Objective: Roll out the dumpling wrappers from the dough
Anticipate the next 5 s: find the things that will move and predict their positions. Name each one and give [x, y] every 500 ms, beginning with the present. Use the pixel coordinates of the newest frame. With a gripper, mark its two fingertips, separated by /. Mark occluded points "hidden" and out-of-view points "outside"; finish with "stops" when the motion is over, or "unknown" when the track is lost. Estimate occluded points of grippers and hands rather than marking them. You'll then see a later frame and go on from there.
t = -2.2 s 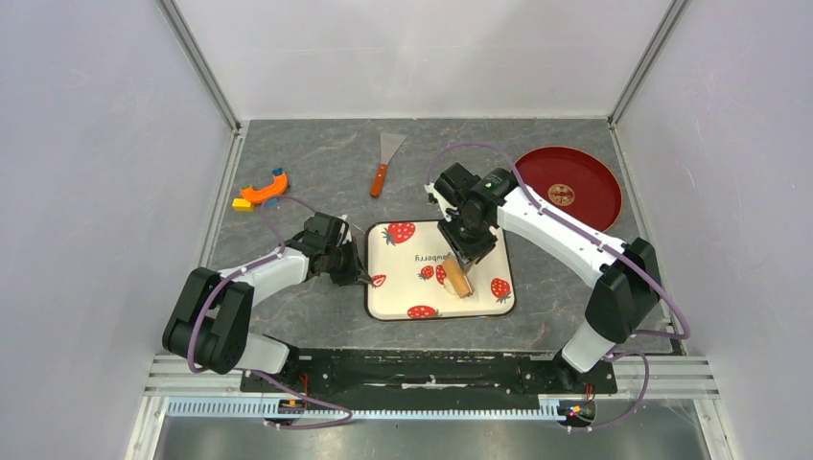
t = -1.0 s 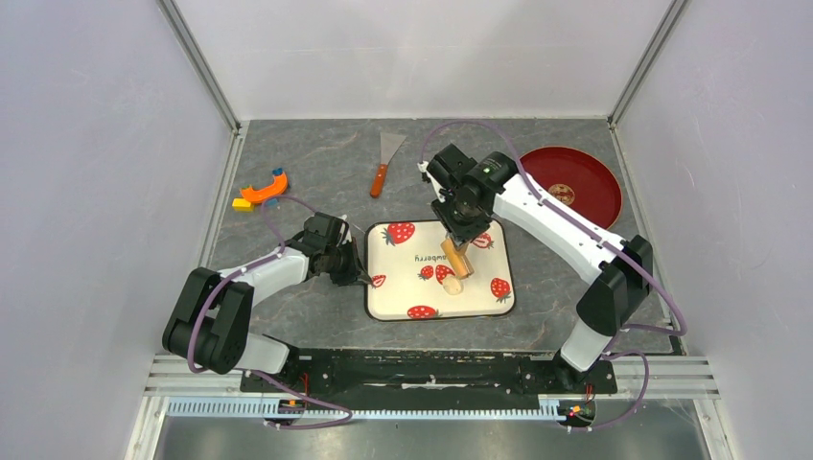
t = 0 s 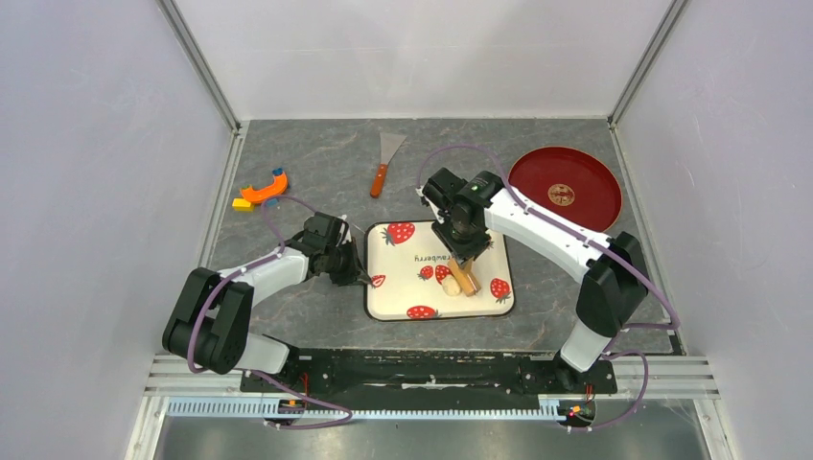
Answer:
robot's right gripper: [461, 266]/[469, 260] [451, 249]/[460, 243] [455, 263]/[464, 257] [448, 253]/[458, 247] [448, 264]/[457, 258] [447, 270]/[456, 264] [449, 272]/[457, 266] [452, 275]/[460, 268] stops

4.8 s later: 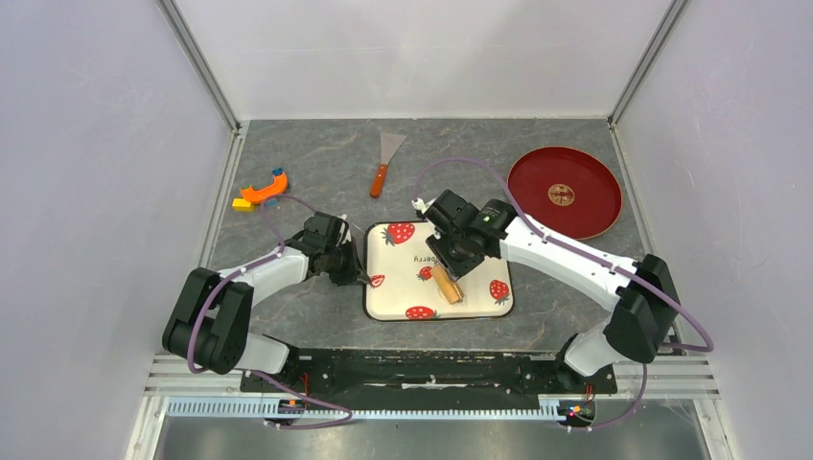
wooden dough roller: [451, 280] [450, 278] [448, 276] [449, 272] [463, 269] [453, 260] [442, 249] [434, 241] [428, 240] [425, 237] [422, 234]
robot's left gripper: [366, 280]/[366, 280] [366, 280]/[366, 280] [366, 280]/[366, 280] [366, 280]/[366, 280] [366, 280]/[366, 280] [360, 278]/[363, 277] [361, 244]/[379, 242] [428, 243]/[439, 243] [440, 245]/[440, 245] [409, 245]/[409, 245] [397, 243]/[397, 243]
robot's right gripper: [454, 278]/[462, 272] [453, 276]/[461, 270] [438, 258]/[447, 253] [434, 252]/[443, 246] [449, 252]/[458, 246] [442, 243]/[451, 238] [441, 225]/[450, 221] [434, 216]/[444, 215] [434, 212]/[444, 211] [426, 216]/[455, 213] [412, 230]/[429, 230]

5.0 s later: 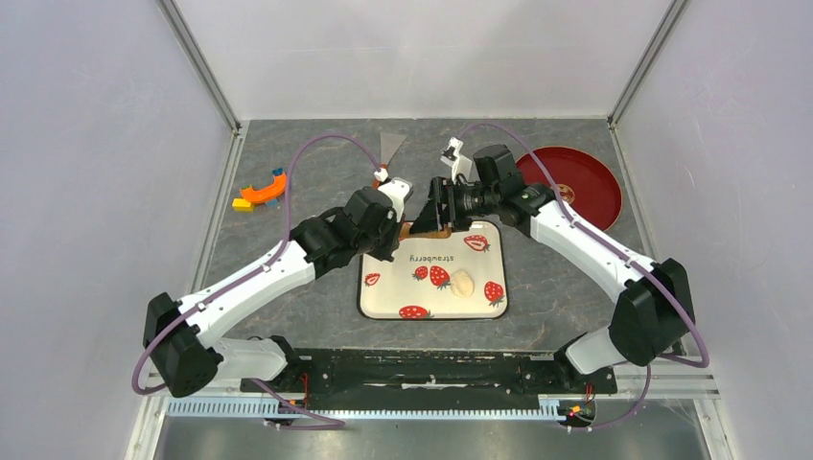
wooden dough roller: [422, 234] [419, 236] [417, 244] [451, 237] [468, 247] [469, 256] [471, 265] [468, 269] stops
robot's left gripper: [397, 243]/[397, 243] [398, 242]/[398, 242] [396, 236]/[421, 246] [354, 255]/[375, 246] [350, 274]/[362, 266] [366, 277]/[366, 277] stops
robot's right gripper: [411, 231]/[427, 231] [414, 235]/[419, 235] [429, 244]/[436, 243] [464, 240]/[473, 238] [480, 251]/[489, 249] [495, 256]/[504, 253] [482, 267]/[491, 263] [475, 272]/[484, 267] stops

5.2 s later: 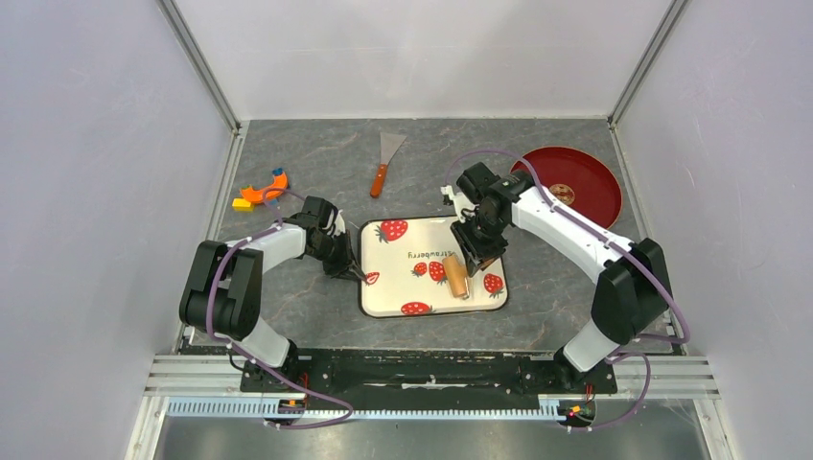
wooden dough roller: [462, 273] [436, 281] [429, 271] [449, 243] [448, 252] [447, 261] [449, 270] [450, 273] [451, 273] [454, 272] [458, 267]
robot's right gripper: [471, 277]/[479, 273] [450, 279]/[458, 276] [438, 264]/[446, 260] [456, 241]/[464, 237] [463, 247]/[472, 243] [456, 260]/[464, 256] [459, 267]/[467, 262] [460, 269]/[468, 264] [464, 269]/[472, 264] [468, 268]/[478, 264] [471, 262]/[480, 257]

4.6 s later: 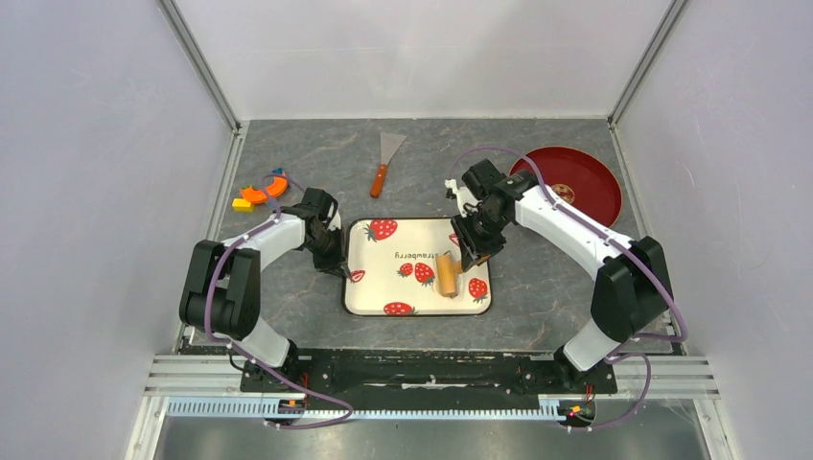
wooden dough roller: [455, 272] [459, 264] [461, 263] [461, 263] [462, 263] [464, 263] [467, 262] [469, 261] [473, 260] [475, 260] [478, 254]
pale dough piece: [446, 281] [451, 273] [452, 272] [452, 272] [453, 272] [454, 272] [455, 271] [456, 271] [459, 270] [465, 267] [469, 260]
robot's right gripper: [469, 267]/[478, 263] [470, 262]/[479, 257] [472, 261]/[482, 257] [472, 261]/[482, 257] [474, 262]/[484, 258] [477, 260]/[487, 256] [479, 260]/[489, 256] [481, 260]/[491, 257] [483, 259]/[493, 255] [484, 254]/[494, 251] [481, 244]/[489, 240]

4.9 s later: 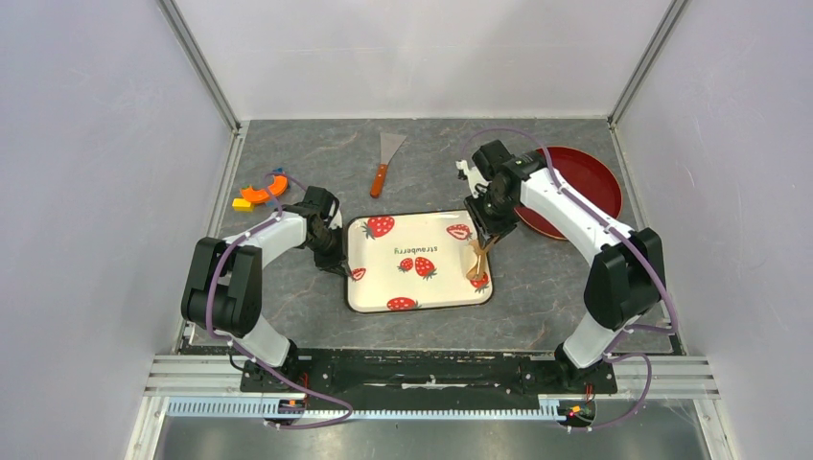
wooden dough roller: [481, 255] [448, 244] [427, 235] [432, 244] [437, 248] [442, 247] [447, 245] [450, 234] [450, 209] [442, 220] [434, 231]
pale dough piece: [473, 260] [443, 255] [419, 253] stops
robot's right gripper: [483, 245]/[492, 241] [451, 240]/[459, 234] [426, 225]/[433, 220] [433, 240]/[440, 236] [448, 246]/[456, 242] [448, 228]/[456, 224] [444, 226]/[452, 222] [456, 240]/[464, 237] [453, 202]/[462, 198] [435, 227]/[443, 223] [435, 231]/[444, 228]

